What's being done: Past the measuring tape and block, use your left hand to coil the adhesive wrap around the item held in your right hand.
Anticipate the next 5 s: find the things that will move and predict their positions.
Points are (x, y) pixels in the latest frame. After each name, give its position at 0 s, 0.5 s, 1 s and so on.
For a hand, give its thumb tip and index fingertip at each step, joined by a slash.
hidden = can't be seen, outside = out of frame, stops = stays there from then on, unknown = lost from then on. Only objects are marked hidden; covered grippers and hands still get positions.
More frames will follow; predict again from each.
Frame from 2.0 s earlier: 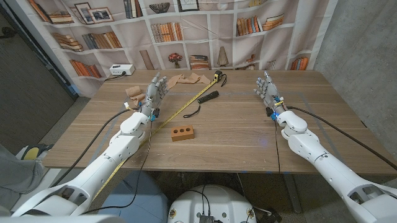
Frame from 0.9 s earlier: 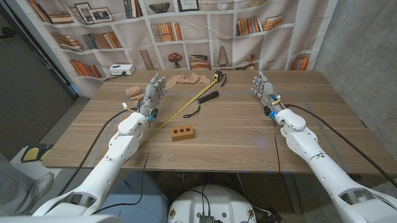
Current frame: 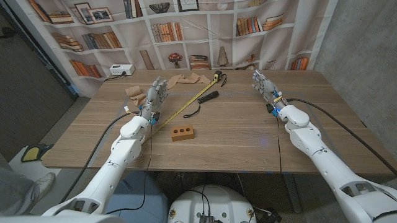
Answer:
right robot hand: (256, 70)/(254, 75) (252, 71)/(253, 73) (248, 73)/(252, 71) (245, 75)/(249, 69) (242, 77)/(247, 68) (240, 78)/(245, 68) (238, 79)/(241, 67) (236, 79)/(238, 67) (235, 79)/(235, 67) (233, 80)/(233, 68) (232, 81)/(230, 68)

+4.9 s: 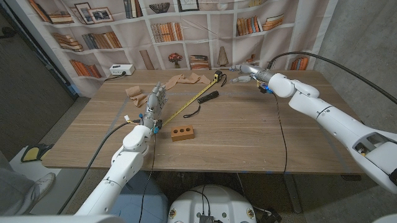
right robot hand: (232, 81)/(231, 68) (230, 82)/(227, 69) (227, 83)/(223, 69) (225, 84)/(220, 70) (223, 85)/(217, 73) (221, 86)/(215, 76) (219, 88)/(214, 77) (218, 88)/(213, 78) (217, 90)/(212, 80) (216, 91)/(211, 82) (215, 93)/(210, 83)

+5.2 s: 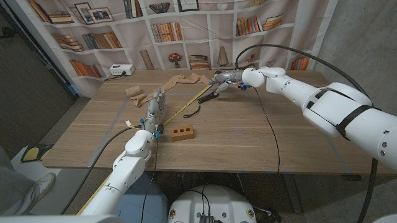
right robot hand: (215, 94)/(210, 84) (216, 95)/(211, 85) (217, 95)/(212, 87) (217, 96)/(213, 89) (216, 98)/(212, 91) (215, 98)/(210, 92) (216, 99)/(211, 92) stops

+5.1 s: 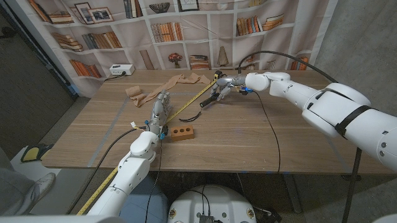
black flashlight with wrist strap: (210, 100) (211, 96) (214, 90) (217, 84) (221, 80) (224, 79) (225, 79) stops
left robot hand: (164, 90)/(169, 93) (164, 90)/(169, 93) (164, 91)/(169, 94) (163, 92)/(168, 95) (161, 93)/(167, 96) (160, 92)/(165, 95) (159, 92)/(163, 94) (157, 91)/(160, 94) (155, 90)/(156, 94) (150, 89)/(151, 93) (145, 87)/(147, 91)
right robot hand: (218, 100)/(213, 94) (219, 97)/(214, 91) (222, 91)/(217, 85) (226, 86)/(220, 80) (230, 82)/(224, 76) (233, 81)/(228, 75) (235, 81)/(229, 75) stops

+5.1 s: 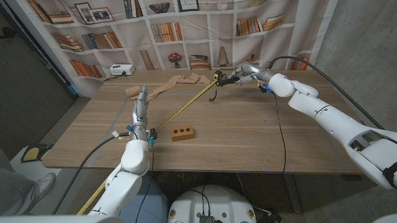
left robot hand: (145, 87)/(146, 91) (145, 85)/(145, 89) (145, 83)/(144, 88) (144, 81)/(141, 86) (142, 79)/(139, 84) (141, 77)/(138, 82) (142, 74)/(138, 79) (142, 73)/(136, 78) (141, 73)/(135, 77) stops

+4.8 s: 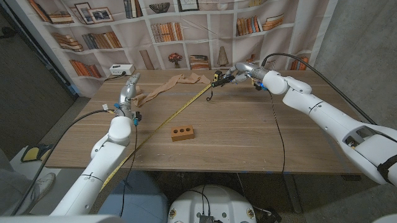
left robot hand: (139, 74)/(133, 76) (139, 74)/(132, 76) (140, 76)/(132, 77) (140, 76)/(131, 76) (139, 76)/(130, 75) (138, 77)/(129, 75) (138, 78)/(128, 74) (140, 81)/(127, 74) stops

